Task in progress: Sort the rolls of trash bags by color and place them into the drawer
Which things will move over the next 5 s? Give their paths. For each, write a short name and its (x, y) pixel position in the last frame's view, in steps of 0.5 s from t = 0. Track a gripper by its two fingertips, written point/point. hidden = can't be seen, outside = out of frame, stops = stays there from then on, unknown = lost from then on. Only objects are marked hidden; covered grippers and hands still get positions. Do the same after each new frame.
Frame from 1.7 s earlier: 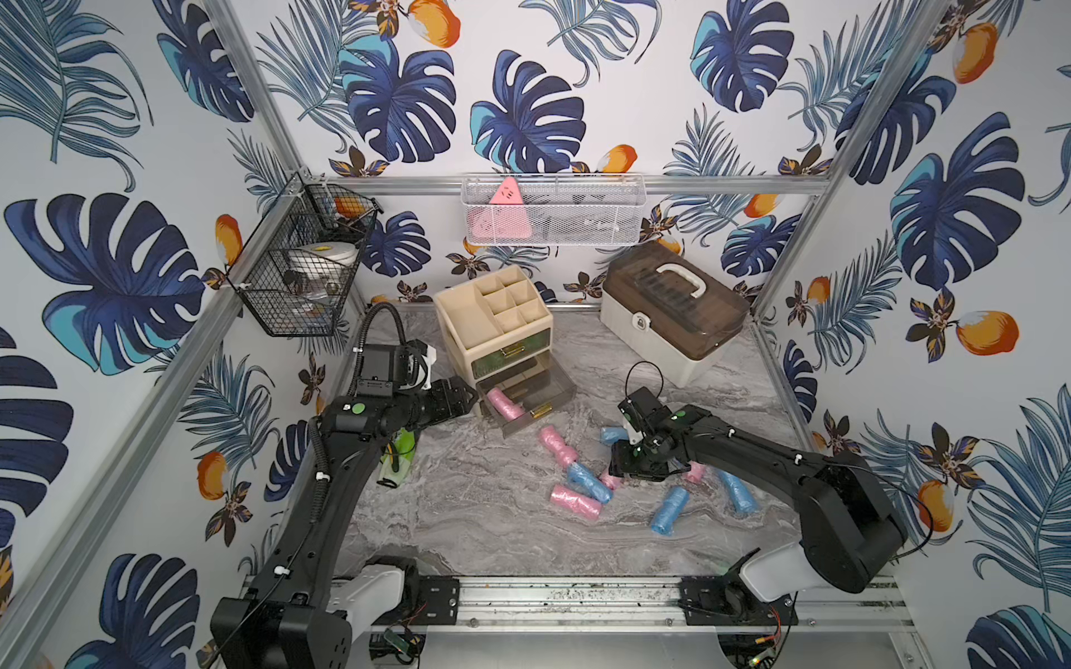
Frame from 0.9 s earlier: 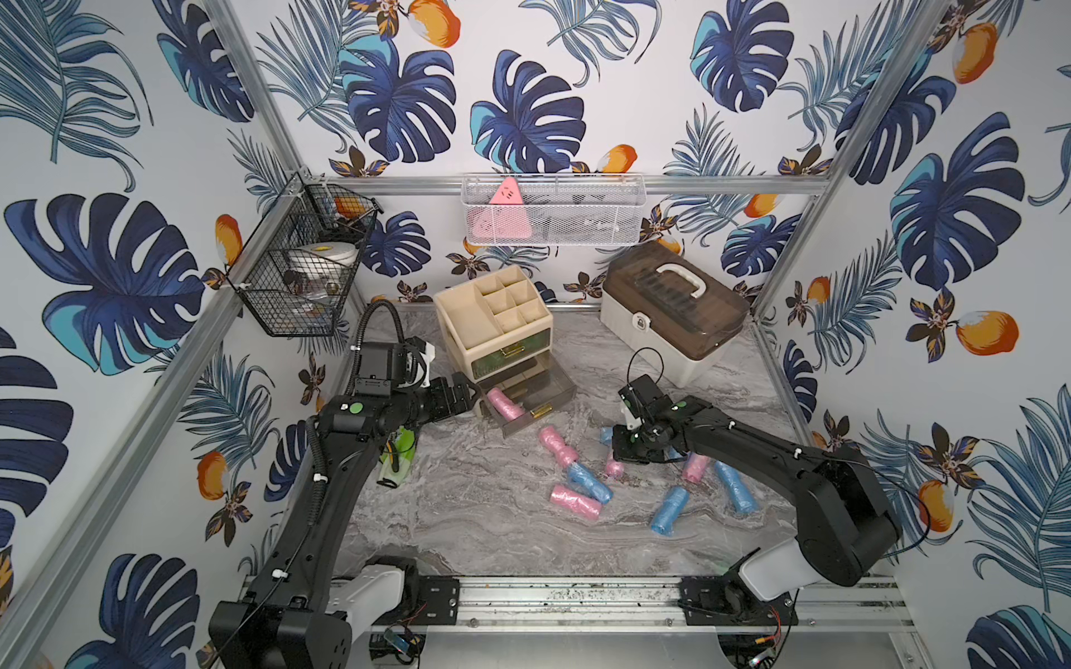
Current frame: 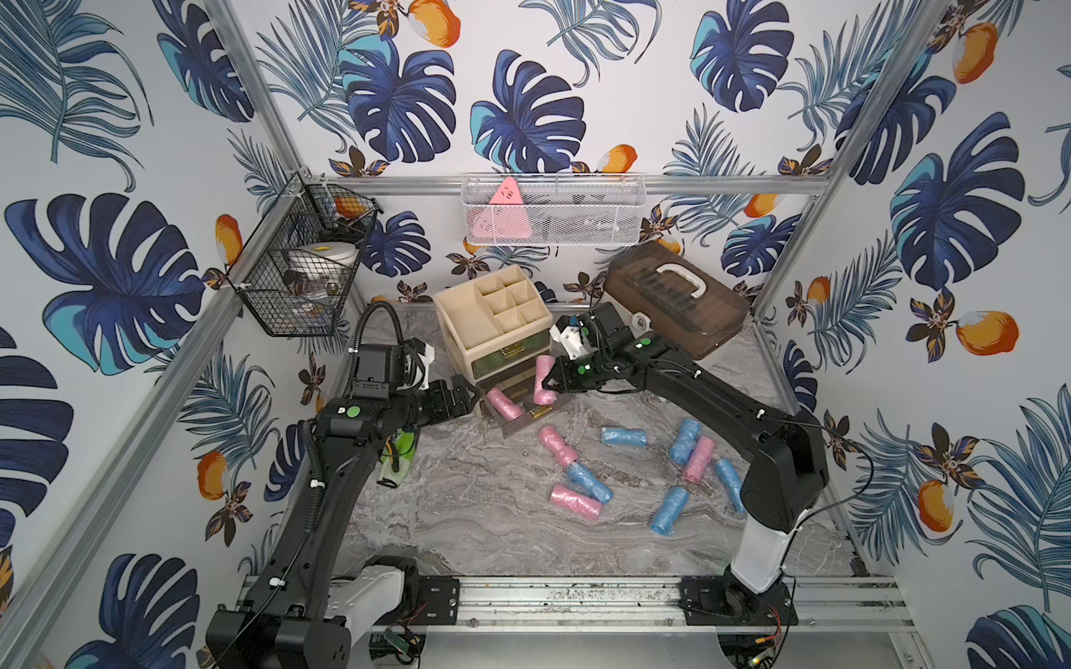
pink trash bag roll: (546, 380) (530, 387) (520, 398) stops
pink trash bag roll: (576, 502) (576, 502) (576, 502) (576, 502) (576, 502) (576, 502) (572, 500) (564, 478) (551, 423) (545, 385) (535, 377)
robot's right gripper: (543, 385)/(547, 385) (527, 391)/(531, 390) (513, 399)/(529, 395) (528, 394)/(546, 390) (556, 453)/(574, 445) (567, 514)/(585, 499) (570, 512)/(582, 501) (567, 493)/(573, 489) (555, 428)/(561, 426) (543, 392)/(548, 391) (536, 382)/(541, 381)

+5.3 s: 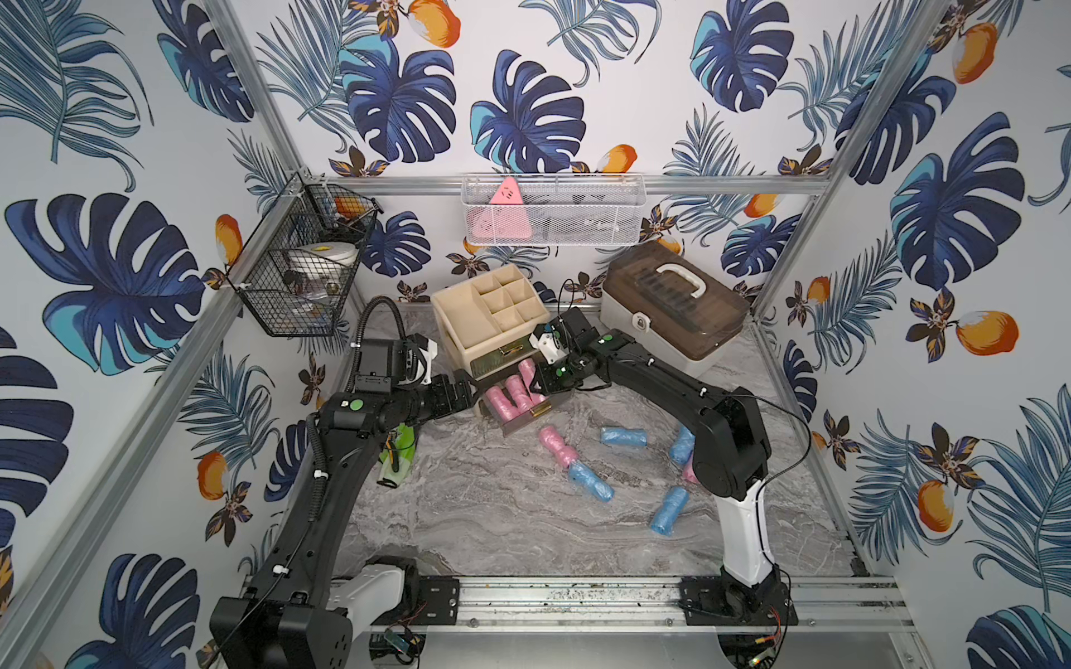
pink trash bag roll: (557, 447) (557, 447) (557, 447) (557, 447) (557, 447) (559, 442) (573, 420) (570, 390) (546, 366) (535, 370) (531, 374)
robot's right gripper: (531, 390)/(536, 389) (516, 388)/(531, 387) (535, 385)/(552, 383) (563, 429)/(581, 424) (555, 451)/(571, 447) (557, 454)/(565, 452) (567, 437)/(572, 436) (576, 394)/(581, 393) (545, 371)/(550, 369) (537, 380)/(541, 379) (526, 383)/(537, 380)

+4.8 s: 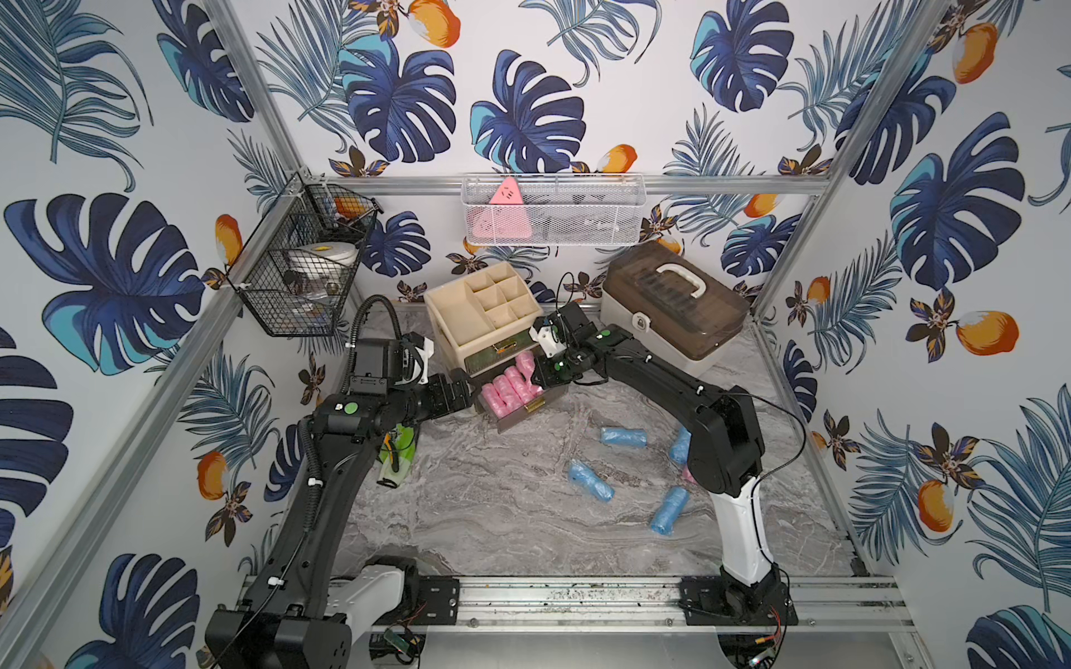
pink trash bag roll: (698, 460) (698, 460) (698, 460) (698, 460) (698, 460) (699, 461) (704, 448) (655, 408) (577, 380) (531, 373) (527, 375)
robot's right gripper: (532, 381)/(537, 380) (525, 385)/(544, 381) (557, 379)/(578, 375) (645, 411)/(668, 415) (705, 450)/(723, 460) (695, 453)/(711, 464) (699, 451)/(705, 455) (674, 407)/(679, 410) (551, 374)/(555, 374) (527, 375)/(531, 374) (526, 375)/(530, 375)

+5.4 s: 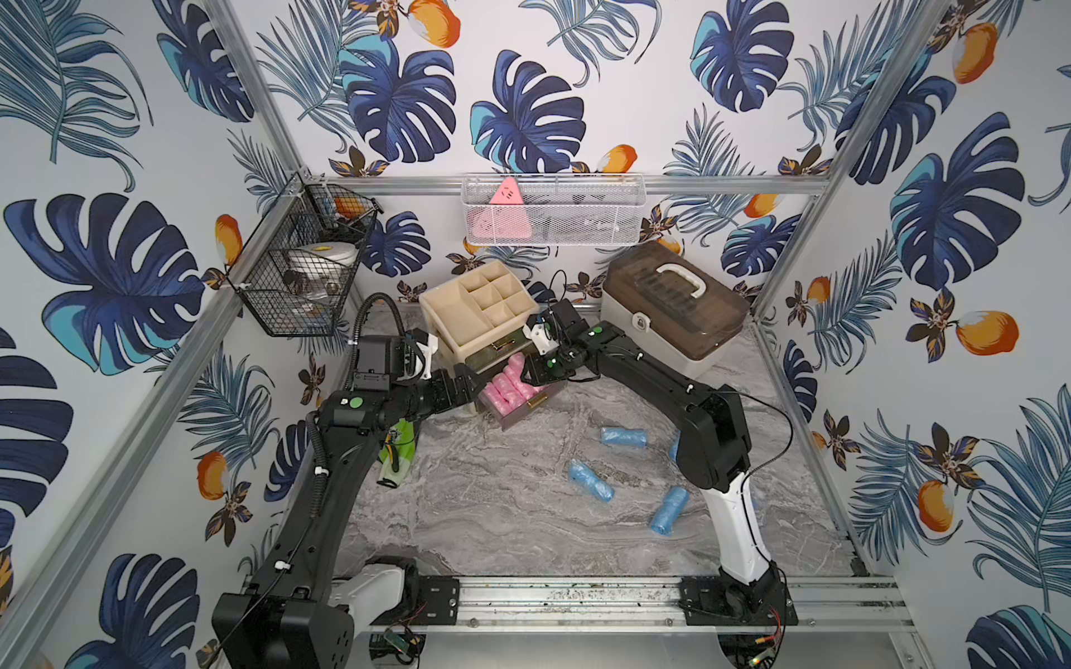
pink trash bag roll: (507, 391) (506, 391) (503, 391) (502, 391) (502, 391) (502, 391) (501, 389) (496, 381) (489, 370) (484, 363) hidden
pink trash bag roll: (519, 385) (518, 385) (515, 384) (514, 383) (514, 383) (514, 383) (512, 381) (506, 373) (501, 362) (495, 356) hidden
pink trash bag roll: hidden hidden hidden (537, 370) (537, 370) (537, 370) (536, 367) (531, 360) (525, 351) (519, 346) hidden
pink trash bag roll: (525, 375) (525, 375) (525, 375) (524, 375) (524, 375) (524, 375) (522, 373) (518, 366) (513, 356) (507, 351) hidden
pink trash bag roll: (495, 400) (495, 399) (493, 398) (491, 398) (490, 398) (490, 398) (488, 396) (483, 388) (478, 375) (472, 368) hidden
translucent brown drawer: (520, 388) (520, 388) (518, 388) (516, 388) (515, 388) (515, 388) (514, 386) (508, 378) (501, 367) (493, 359) (488, 352)
robot's left gripper: (450, 396)/(485, 382) (448, 393)/(484, 379) (447, 390)/(482, 376) (440, 358)/(476, 345) (424, 324)/(452, 317) (424, 320)/(445, 315) (429, 322)/(448, 319) (433, 322)/(448, 319) stops
robot's right gripper: (521, 379)/(534, 376) (523, 374)/(539, 371) (526, 376)/(533, 375) (525, 364)/(537, 362) (542, 376)/(554, 375) (552, 409)/(561, 408) (537, 409)/(545, 408) (528, 395)/(536, 395) (524, 382)/(531, 384) (510, 370)/(516, 374) (503, 358)/(510, 365)

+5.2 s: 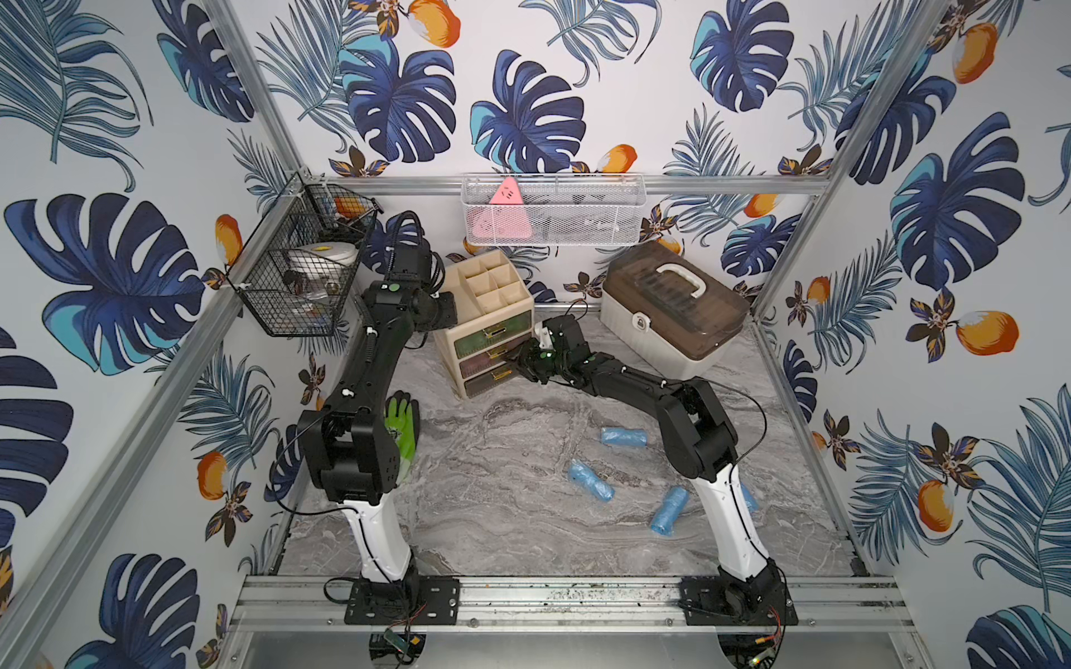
beige drawer cabinet: (480, 321) (485, 323) (489, 326) (492, 333) (497, 351) (494, 354) (480, 352) stops
translucent brown drawer: (485, 350) (489, 351) (493, 352) (496, 360) (502, 378) (501, 379) (487, 373) stops
translucent gray drawer: (487, 366) (491, 367) (494, 370) (497, 378) (504, 396) (504, 398) (493, 393) stops
robot's left gripper: (439, 320)/(452, 317) (442, 324)/(455, 321) (447, 333)/(457, 331) (449, 342)/(458, 340) (454, 355)/(464, 352) (441, 374)/(474, 363) (412, 358)/(452, 348) (416, 324)/(454, 318) (437, 323)/(478, 321) stops
robot's right gripper: (502, 356)/(510, 364) (520, 364)/(531, 372) (537, 357)/(552, 362) (537, 338)/(553, 342) (544, 338)/(560, 342) (544, 343)/(559, 348) (526, 329)/(540, 333) (545, 345)/(560, 353) (533, 398)/(543, 406) (513, 406)/(520, 414) (510, 400)/(516, 407)

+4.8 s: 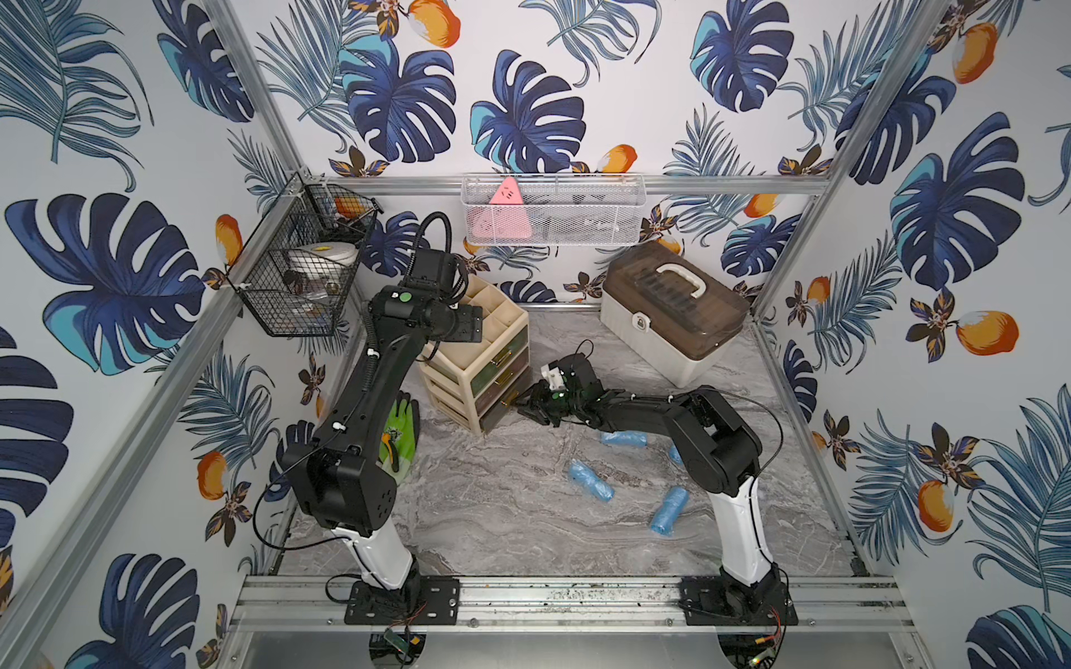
translucent gray drawer: (487, 391) (483, 391) (479, 391) (482, 392) (487, 393) (487, 393) (487, 393) (487, 393) (491, 394) (509, 397) (517, 400)
robot's right gripper: (511, 403)/(518, 410) (509, 398)/(514, 404) (506, 394)/(509, 398) (511, 393)/(513, 396) (534, 398)/(534, 398) (517, 385)/(529, 397) (512, 389)/(525, 401) (507, 388)/(516, 397) (514, 390)/(520, 396) (533, 395)/(539, 401) (541, 399)/(547, 404)

